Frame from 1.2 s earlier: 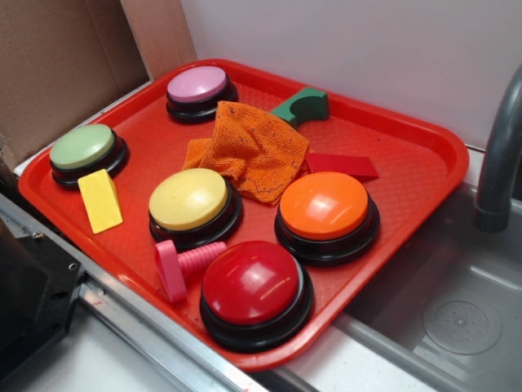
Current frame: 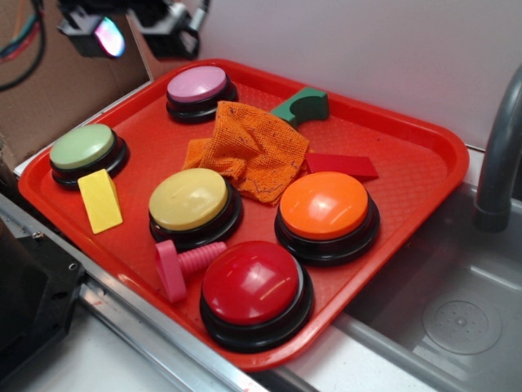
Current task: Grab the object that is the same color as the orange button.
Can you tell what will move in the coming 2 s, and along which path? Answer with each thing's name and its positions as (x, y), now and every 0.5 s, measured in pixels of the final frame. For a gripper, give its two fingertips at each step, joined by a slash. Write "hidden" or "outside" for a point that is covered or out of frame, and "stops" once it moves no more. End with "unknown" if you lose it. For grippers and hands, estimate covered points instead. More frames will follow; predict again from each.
orange cloth: (250, 152) (250, 153) (250, 154) (239, 147) (206, 129)
green arch block: (299, 109) (299, 109) (299, 109) (294, 108) (280, 108)
robot's right gripper: (122, 55)/(182, 54) (201, 125)/(260, 125) (221, 155)/(277, 152) (221, 147)/(253, 149) (177, 60)/(193, 62)

